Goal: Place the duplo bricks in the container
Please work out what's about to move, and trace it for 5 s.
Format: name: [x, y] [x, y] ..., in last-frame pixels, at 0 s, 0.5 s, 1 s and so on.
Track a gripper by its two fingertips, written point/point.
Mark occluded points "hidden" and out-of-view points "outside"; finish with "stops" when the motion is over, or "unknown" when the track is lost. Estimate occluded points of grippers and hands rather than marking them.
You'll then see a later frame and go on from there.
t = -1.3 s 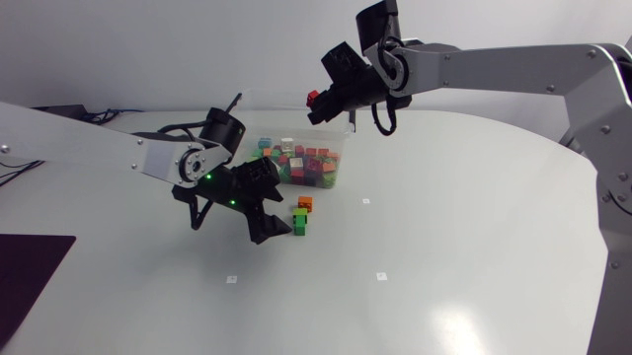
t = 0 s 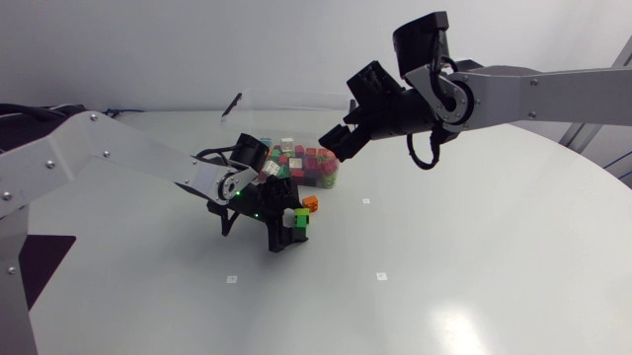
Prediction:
green and lime duplo piece: [301, 219] [304, 227] [282, 223] [262, 179] [243, 126] [236, 89] [250, 97] [271, 136] [282, 158] stops
orange duplo brick: [310, 204] [310, 204] [310, 204] hidden hidden hidden [307, 204] [307, 204] [307, 205] [308, 207] [308, 172]
robot's left gripper: [304, 214]/[307, 245] [304, 222]/[306, 248] [289, 228]/[291, 255] [247, 160]/[256, 184] [237, 110]/[251, 130] [235, 92]/[251, 110] [245, 86]/[261, 99] [247, 98]/[270, 114] [216, 88]/[245, 106] [187, 101]/[219, 120] [161, 110]/[199, 128]
robot's right gripper: [317, 147]/[344, 125] [320, 181]/[345, 156] [313, 212]/[339, 190] [293, 218]/[319, 202] [299, 215]/[318, 204] [301, 209]/[322, 198] [299, 212]/[318, 200] [298, 209]/[316, 197] [302, 211]/[312, 204] [307, 211]/[316, 205] [306, 152]/[317, 145]

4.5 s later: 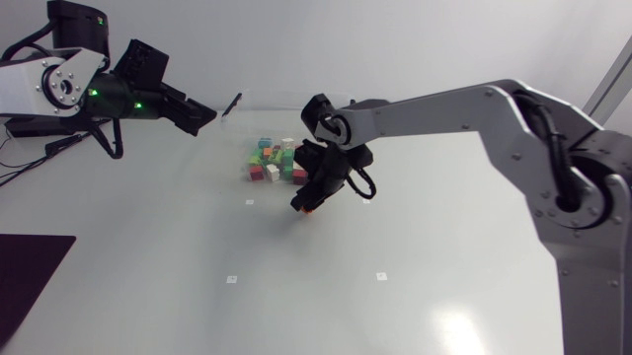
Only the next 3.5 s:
orange duplo brick: [308, 207] [308, 172] [309, 137] [309, 103] [304, 134] [299, 166] stops
robot's left gripper: [187, 101]/[219, 120] [161, 110]/[199, 128] [155, 123]/[195, 137] [148, 125]/[191, 138] [138, 129]/[183, 142] [122, 138]/[170, 151] [101, 148]/[153, 160] [77, 160]/[135, 171]
robot's right gripper: [307, 211]/[316, 205] [306, 152]/[317, 145] [310, 98]/[322, 93] [300, 106]/[312, 101] [293, 111]/[323, 99] [352, 87]/[395, 71] [426, 111]/[480, 92] [491, 137]/[555, 122]

